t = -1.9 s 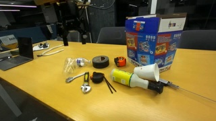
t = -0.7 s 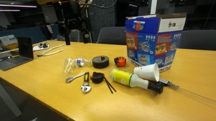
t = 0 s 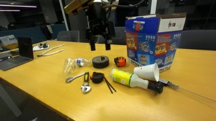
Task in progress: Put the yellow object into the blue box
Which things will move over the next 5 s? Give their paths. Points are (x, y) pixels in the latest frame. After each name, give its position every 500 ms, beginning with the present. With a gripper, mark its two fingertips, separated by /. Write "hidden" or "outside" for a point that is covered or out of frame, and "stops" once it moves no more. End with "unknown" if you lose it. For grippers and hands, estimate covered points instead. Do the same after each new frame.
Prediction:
yellow and white spray bottle: (134, 81) (134, 81) (134, 81) (134, 81) (135, 83) (138, 91) (138, 97) (145, 91) (158, 44) (157, 8) (160, 2)
gripper: (108, 50)/(94, 50) (110, 64)/(102, 62) (114, 69)/(112, 66) (118, 66)/(121, 64) (116, 78)/(125, 75) (114, 86)/(127, 86) (114, 87)/(125, 88) (115, 83)/(127, 85) (122, 53)/(139, 56) (131, 15)/(146, 17) (151, 6)/(162, 7)

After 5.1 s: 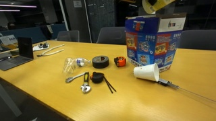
yellow and white spray bottle: (162, 2) (167, 2) (165, 2) (164, 1) (163, 1) (169, 2) (175, 4) hidden hidden hidden hidden
blue cardboard snack box: (154, 43) (154, 43) (154, 43) (154, 43) (154, 43) (154, 43) (155, 43) (163, 45) (167, 45) stops
white paper cup: (147, 72) (147, 72) (147, 72) (147, 72) (147, 72) (147, 72) (146, 74) (135, 83) (121, 87) (114, 88) (118, 88)
gripper: (157, 4)/(166, 6) (165, 4)/(171, 7) (160, 10)/(164, 13) (165, 2)/(168, 5) outside (166, 6)/(168, 10) (166, 10)/(169, 14) (166, 6)/(169, 11) (163, 4)/(164, 12) outside outside

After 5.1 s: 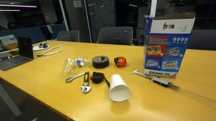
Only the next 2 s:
gripper: outside outside outside outside outside/(56, 0)

